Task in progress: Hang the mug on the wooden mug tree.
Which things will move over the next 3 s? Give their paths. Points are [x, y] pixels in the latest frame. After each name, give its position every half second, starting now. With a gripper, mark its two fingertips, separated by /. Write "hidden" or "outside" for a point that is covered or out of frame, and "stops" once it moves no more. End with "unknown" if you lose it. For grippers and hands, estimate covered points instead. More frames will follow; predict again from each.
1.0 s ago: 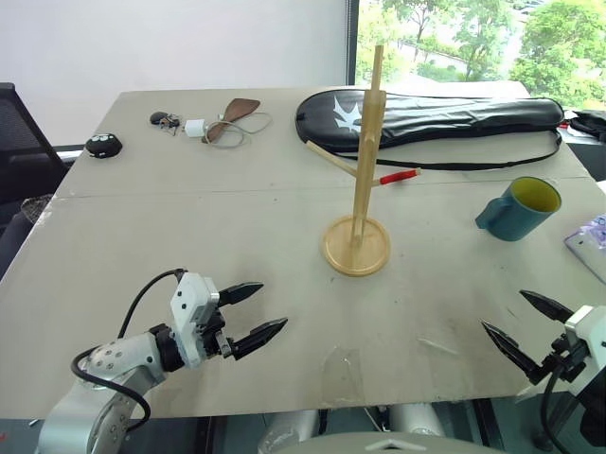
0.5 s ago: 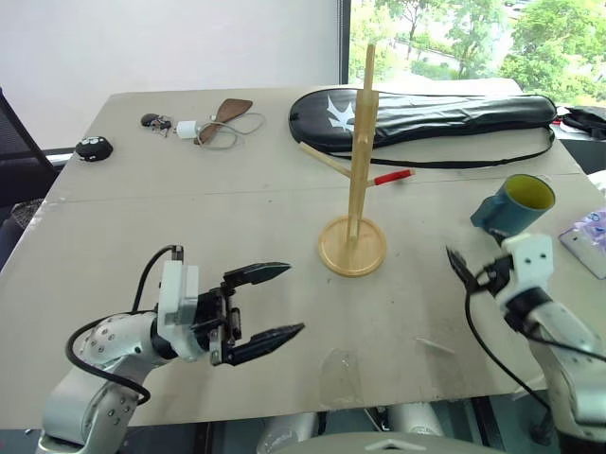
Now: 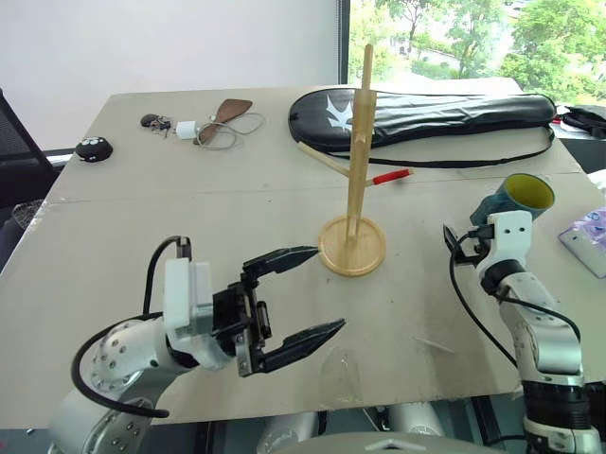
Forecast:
teal mug with yellow interior: [513, 205] [512, 199] [509, 190] [484, 154] [449, 160] [430, 161] [401, 180]
left gripper: [319, 249]/[346, 321] [316, 244]/[342, 313] [308, 244]/[330, 310] [255, 211]/[269, 261] [238, 256]/[242, 316] [233, 256]/[238, 319] [218, 265]/[223, 327]
right gripper: [443, 225]/[487, 214] [452, 216]/[481, 209] [465, 209]/[476, 206] [439, 197]/[448, 192] [413, 210]/[419, 203] [397, 212]/[405, 204] [380, 220]/[395, 197]

